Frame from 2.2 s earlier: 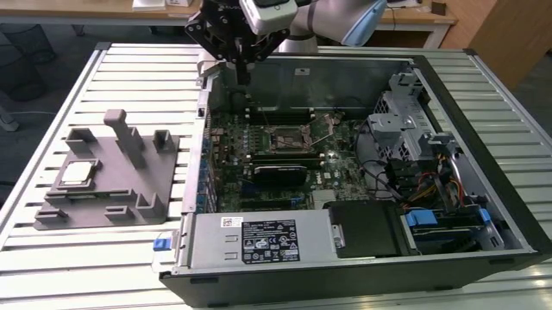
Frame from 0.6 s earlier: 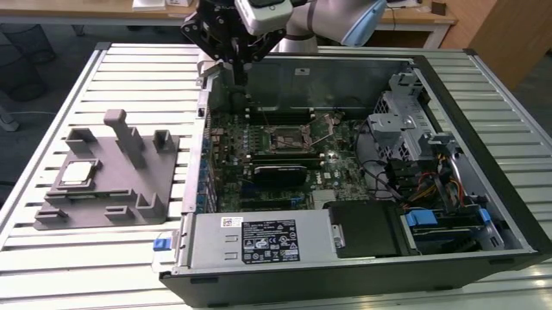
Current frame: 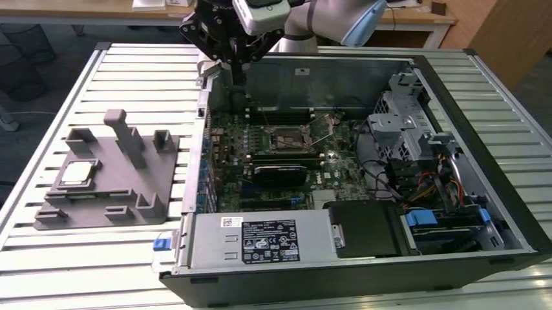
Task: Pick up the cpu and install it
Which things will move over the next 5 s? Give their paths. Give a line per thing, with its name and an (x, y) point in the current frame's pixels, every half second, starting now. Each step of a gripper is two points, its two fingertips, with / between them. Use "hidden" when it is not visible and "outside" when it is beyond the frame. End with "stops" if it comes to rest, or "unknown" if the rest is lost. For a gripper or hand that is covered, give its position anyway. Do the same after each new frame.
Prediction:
gripper: (240, 90)/(240, 90) (240, 90)/(239, 90) (238, 90)/(238, 90) (237, 90)/(237, 90) (236, 90)/(236, 90) (235, 90)/(235, 90) (234, 90)/(233, 90) (232, 90)/(232, 90) stops

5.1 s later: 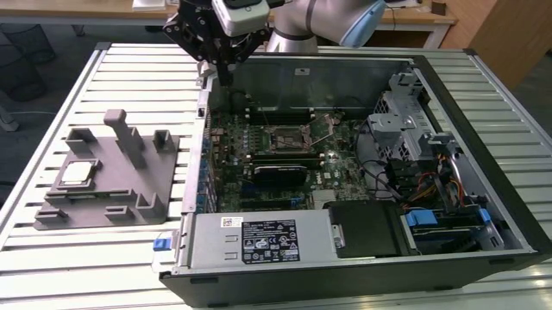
gripper: (228, 91)/(227, 91) (226, 91)/(226, 91) (225, 91)/(224, 91) (223, 91)/(223, 91) (222, 91)/(221, 91) (220, 91)/(220, 91) (219, 91)/(218, 91) (217, 91)/(217, 91) (215, 91)/(215, 91) stops

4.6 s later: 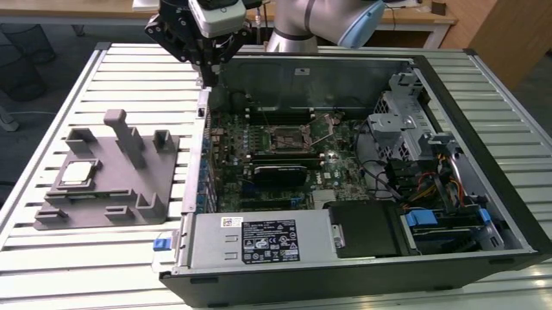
gripper: (213, 92)/(213, 92) (212, 92)/(211, 92) (210, 92)/(209, 92) (208, 92)/(208, 92) (206, 92)/(205, 92) (204, 92)/(204, 92) (202, 92)/(202, 92) (200, 92)/(200, 92) (198, 92)/(198, 92) (196, 93)/(196, 93) (194, 93)/(193, 93)

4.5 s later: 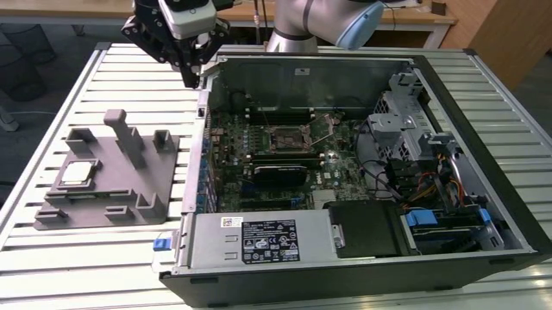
gripper: (196, 93)/(196, 93) (194, 93)/(193, 93) (191, 93)/(191, 93) (188, 93)/(188, 93) (185, 93)/(185, 93) (182, 93)/(182, 93) (180, 94)/(179, 94) (177, 94)/(177, 94) (174, 94)/(174, 94) (172, 94)/(172, 94) (170, 94)/(169, 94)

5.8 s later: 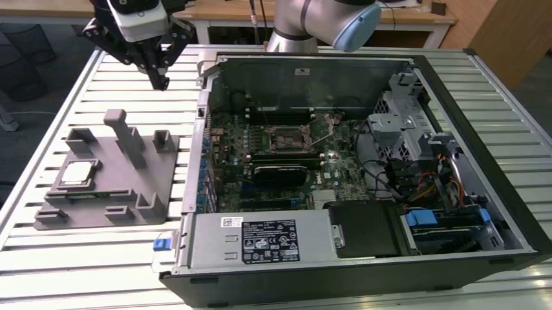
gripper: (166, 94)/(166, 94) (164, 95)/(164, 95) (162, 95)/(161, 95) (159, 95)/(159, 95) (157, 95)/(157, 95) (154, 95)/(154, 95) (146, 95)/(146, 95) (138, 95)/(138, 95) (131, 96)/(130, 96) (125, 96)/(124, 96) (120, 96)/(119, 96)

